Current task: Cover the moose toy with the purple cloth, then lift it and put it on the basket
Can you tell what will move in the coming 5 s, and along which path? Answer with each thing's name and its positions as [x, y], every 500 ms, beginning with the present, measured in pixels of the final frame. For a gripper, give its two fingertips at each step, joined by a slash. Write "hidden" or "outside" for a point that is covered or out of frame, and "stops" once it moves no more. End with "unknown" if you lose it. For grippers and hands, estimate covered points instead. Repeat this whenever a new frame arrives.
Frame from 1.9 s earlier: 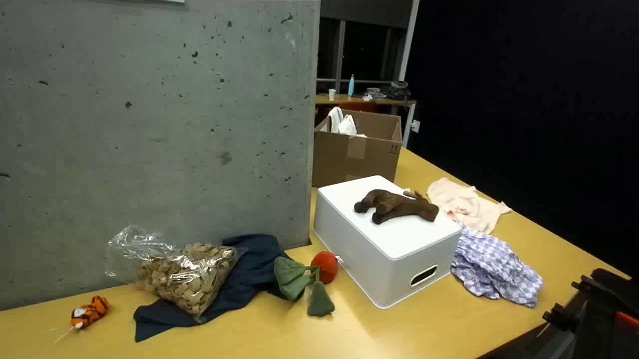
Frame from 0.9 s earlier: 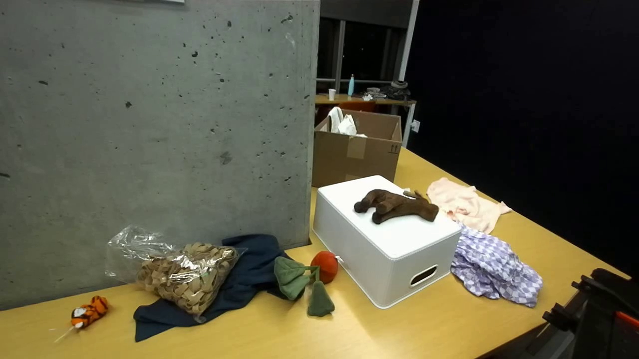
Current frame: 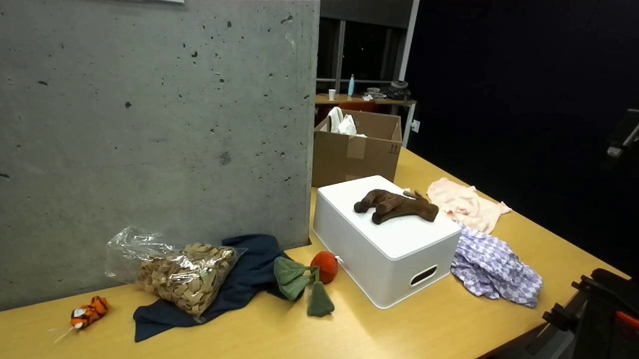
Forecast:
purple checkered cloth: [493, 265] [493, 265] [493, 265] [493, 265] [494, 258] [495, 248] [496, 227] [499, 177] [453, 162] [419, 189] [407, 213]
gripper: [635, 176]/[610, 170] [584, 209]/[556, 206] [551, 231]/[524, 229] [517, 238]/[492, 236] [494, 247]/[475, 244] [485, 243]/[480, 242] [504, 202]/[503, 201] [505, 140]/[504, 139] [458, 114]/[457, 113] [419, 132]/[412, 131] [459, 128]/[438, 125]

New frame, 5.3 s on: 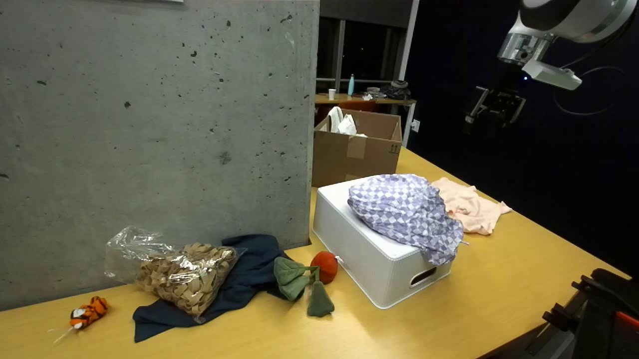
purple checkered cloth: [407, 213] [407, 213] [407, 213] [407, 213] [407, 213] [407, 213] [407, 213] [406, 211] [409, 208] [404, 193] [404, 183]
gripper: [492, 135]/[468, 132] [512, 157]/[489, 155] [515, 166]/[493, 165] [495, 162]/[473, 162] [458, 169]/[436, 172] [431, 194]/[410, 199] [420, 206]/[399, 213] [414, 203]/[397, 209] [410, 203]/[405, 204] [409, 176]/[407, 177] [416, 135]/[413, 135]

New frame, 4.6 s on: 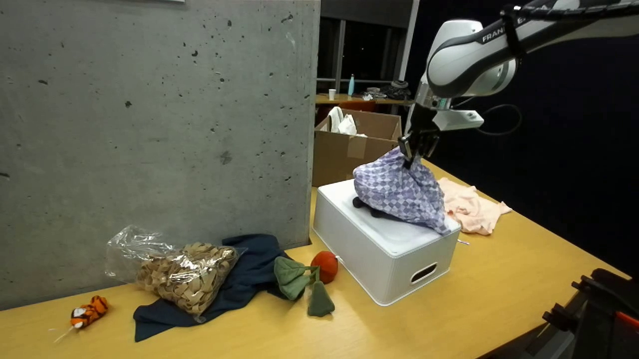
purple checkered cloth: [402, 189] [405, 182] [407, 174] [407, 182] [404, 196] [404, 198] [404, 199] [404, 201] [404, 202] [404, 205] [398, 205]
gripper: [411, 168]/[408, 168] [416, 127]/[414, 128] [419, 124]/[416, 124] [418, 154]/[415, 155] [419, 169]/[409, 171] [447, 148]/[425, 151] [455, 151]/[432, 155] [447, 165]/[425, 174] [414, 181]/[393, 192] [411, 200]/[391, 212] [402, 205]/[392, 211]

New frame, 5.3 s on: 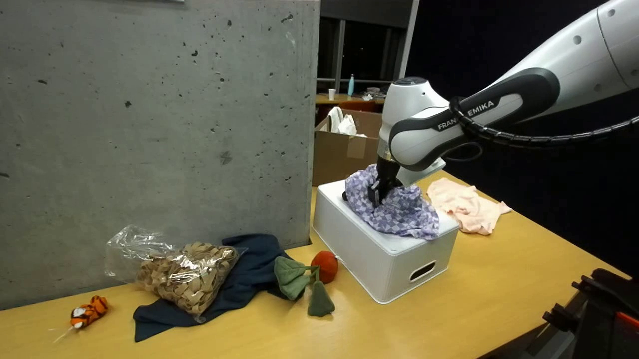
purple checkered cloth: [390, 202] [391, 199] [391, 195] [384, 193] [384, 193] [385, 194] [372, 198] [359, 203] [355, 205] [371, 195] [356, 186]
gripper: [384, 203]/[382, 204] [369, 204]/[369, 204] [386, 194]/[381, 196] [375, 167]/[359, 175] [395, 155]/[375, 165] [409, 182]/[389, 193] [405, 191]/[389, 199] [368, 193]/[361, 197] [370, 198]/[365, 201] [390, 190]/[384, 193] [370, 171]/[364, 173]

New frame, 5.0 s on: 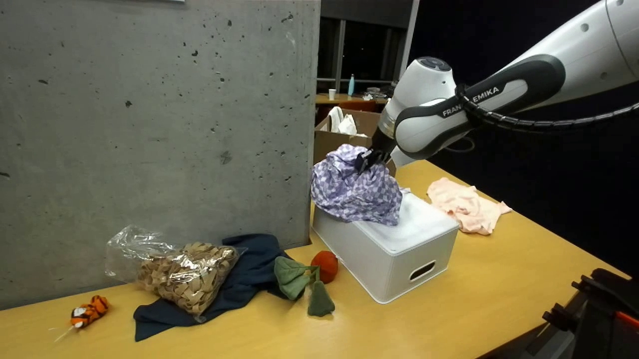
purple checkered cloth: [356, 186] [368, 148] [397, 111] [443, 73] [456, 85] [444, 122] [435, 148] [421, 169] [404, 189] [398, 197] [394, 202]
gripper: [370, 171]/[364, 173] [379, 132]/[374, 133] [415, 92]/[409, 94] [463, 43]/[457, 45] [481, 51]/[475, 52] [458, 102]/[453, 102] [447, 130]/[443, 130] [428, 146]/[424, 147] [409, 170]/[405, 171] [406, 179]/[402, 181] [408, 173]/[395, 177]

